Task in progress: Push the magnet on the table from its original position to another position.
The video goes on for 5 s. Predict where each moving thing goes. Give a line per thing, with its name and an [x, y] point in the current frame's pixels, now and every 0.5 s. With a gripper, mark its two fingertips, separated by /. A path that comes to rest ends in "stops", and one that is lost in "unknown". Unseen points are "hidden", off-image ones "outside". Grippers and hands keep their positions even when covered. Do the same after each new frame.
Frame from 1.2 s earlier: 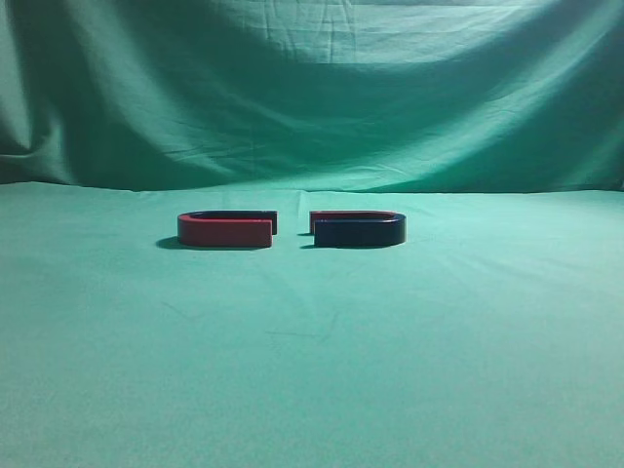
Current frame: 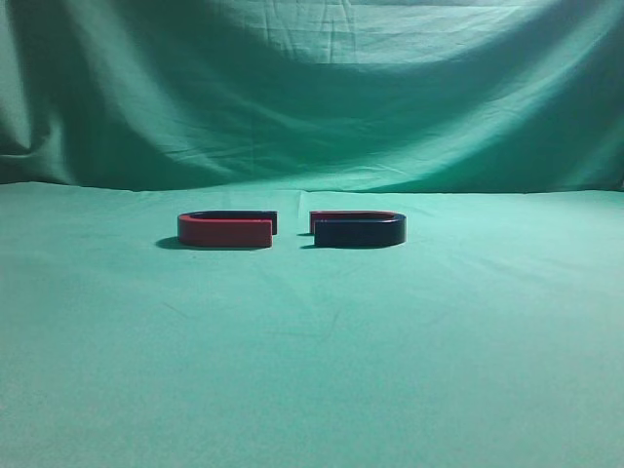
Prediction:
red and blue horseshoe magnet: [358, 228] [358, 228] [358, 228] [358, 228] [358, 228] [358, 228] [358, 228] [347, 228] [322, 228] stops
robot's right gripper: outside outside outside outside outside [518, 66]/[518, 66] [451, 198]/[451, 198] [423, 226]/[423, 226] [382, 223]/[382, 223] [376, 168]/[376, 168] outside

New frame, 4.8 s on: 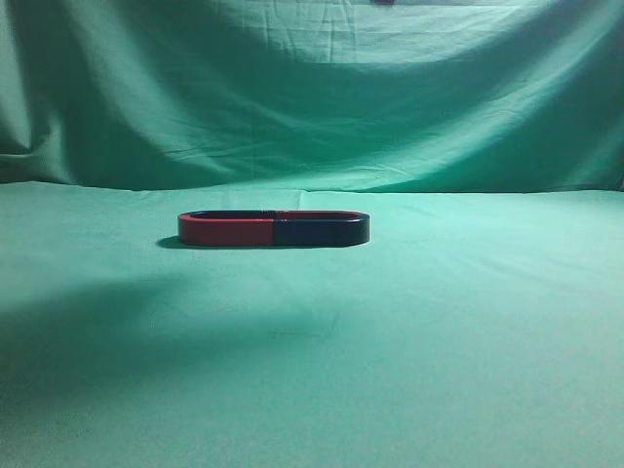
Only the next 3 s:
robot's right gripper: [380, 7]/[380, 7] outside stops

